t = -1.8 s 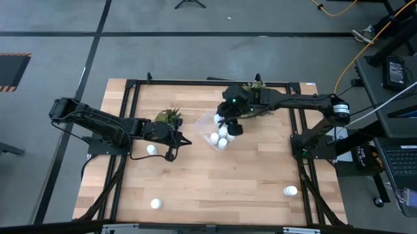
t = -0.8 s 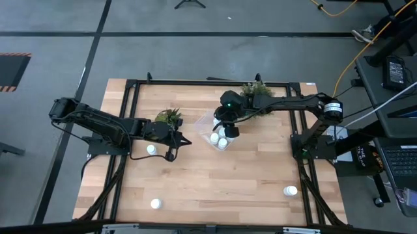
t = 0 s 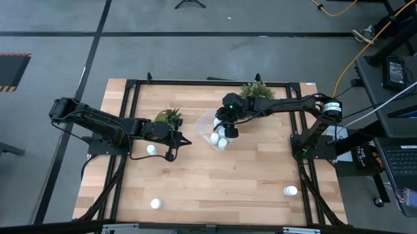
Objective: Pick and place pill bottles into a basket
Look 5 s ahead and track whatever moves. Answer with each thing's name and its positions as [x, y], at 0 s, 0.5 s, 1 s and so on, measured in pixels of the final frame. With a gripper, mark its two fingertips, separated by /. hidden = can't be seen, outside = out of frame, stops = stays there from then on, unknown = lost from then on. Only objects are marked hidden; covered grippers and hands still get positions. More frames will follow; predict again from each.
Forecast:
robot's left gripper: [192, 143]/[192, 143] [192, 143]/[192, 143] [192, 143]/[192, 143] [192, 143]/[192, 143] [192, 142]/[192, 144] [195, 138]/[193, 146] [194, 137]/[191, 148] [178, 143]/[174, 154] [159, 142]/[159, 152] [148, 139]/[150, 149] [148, 145]/[150, 154]
robot's right gripper: [218, 125]/[217, 119] [218, 126]/[218, 120] [218, 128]/[218, 122] [217, 125]/[217, 119] [223, 116]/[223, 115] [227, 120]/[227, 120] [228, 138]/[228, 138] [233, 143]/[233, 143] stops

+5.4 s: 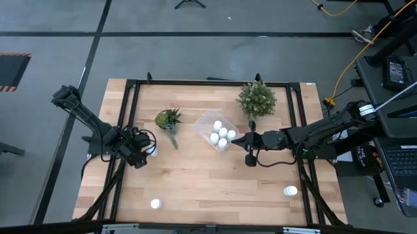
white pill bottle: [152, 151] [153, 151] [155, 151] [157, 150] [160, 147] [178, 136] [194, 128] [204, 129] [207, 130] [207, 132] [208, 133]
robot's left gripper: [148, 145]/[150, 154] [151, 147]/[153, 156] [152, 145]/[154, 154] [154, 148]/[155, 155] [162, 144]/[162, 150] [180, 131]/[180, 138] [196, 126]/[195, 132] [206, 125]/[205, 131] [207, 124]/[205, 131] [208, 126]/[207, 132] [209, 128]/[208, 134]

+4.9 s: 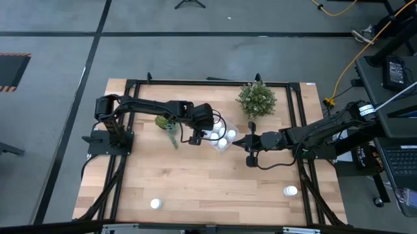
robot's left gripper: [208, 127]/[207, 133] [209, 130]/[208, 136] [210, 132]/[208, 139] [211, 131]/[208, 139] [211, 132]/[209, 140] [209, 132]/[206, 139] [206, 127]/[204, 131] [191, 148]/[191, 148] [176, 164]/[176, 165] [171, 184]/[171, 184] [177, 181]/[176, 183]

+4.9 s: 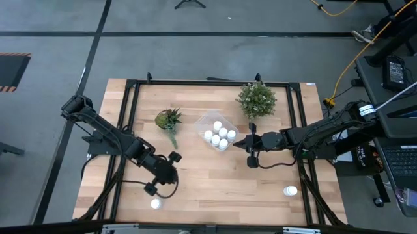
robot's left gripper: [175, 183]/[174, 184] [181, 174]/[176, 183] [177, 182]/[169, 194] [173, 193]/[165, 206] [169, 198]/[162, 211] [164, 198]/[158, 212] [160, 194]/[155, 207] [160, 191]/[155, 205] [162, 189]/[157, 202] [160, 188]/[156, 201] [158, 191]/[155, 200]

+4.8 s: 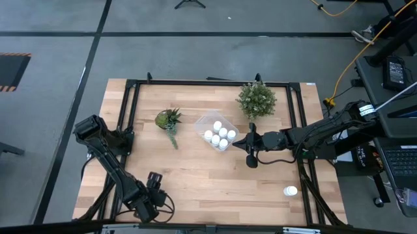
white pill bottle: hidden hidden hidden hidden hidden hidden hidden [190, 155] [194, 145] [199, 135] [204, 124]
robot's left gripper: [158, 191]/[155, 201] [159, 192]/[156, 201] [161, 191]/[158, 201] [163, 192]/[159, 202] [163, 194]/[160, 201] [164, 192]/[161, 199] [175, 175]/[172, 182] [190, 154]/[186, 161] [202, 128]/[200, 135] [202, 119]/[201, 126] [203, 119]/[201, 125]
robot's right gripper: [233, 145]/[233, 145] [233, 145]/[233, 145] [233, 145]/[233, 145] [233, 145]/[233, 145] [233, 145]/[233, 145] [233, 145]/[233, 145] [233, 145]/[233, 145] [233, 145]/[233, 145] [236, 145]/[236, 145] [240, 142]/[240, 142] [239, 135]/[239, 134]

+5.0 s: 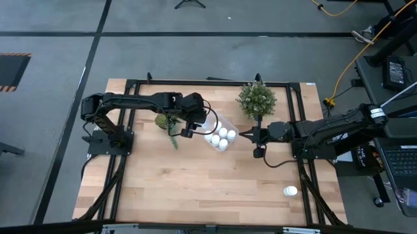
robot's left gripper: [203, 119]/[201, 125] [204, 121]/[202, 127] [205, 125]/[203, 131] [204, 126]/[202, 132] [204, 126]/[202, 132] [203, 127]/[201, 133] [204, 125]/[202, 133] [204, 122]/[202, 130] [204, 120]/[202, 128] [189, 122]/[189, 122] [187, 126]/[187, 126]
robot's right gripper: [239, 135]/[239, 134] [240, 135]/[240, 135] [240, 135]/[240, 135] [240, 135]/[240, 135] [240, 135]/[240, 135] [240, 135]/[240, 135] [240, 135]/[240, 135] [240, 135]/[240, 135] [240, 135]/[240, 135] [240, 137]/[240, 137] [244, 142]/[244, 142]

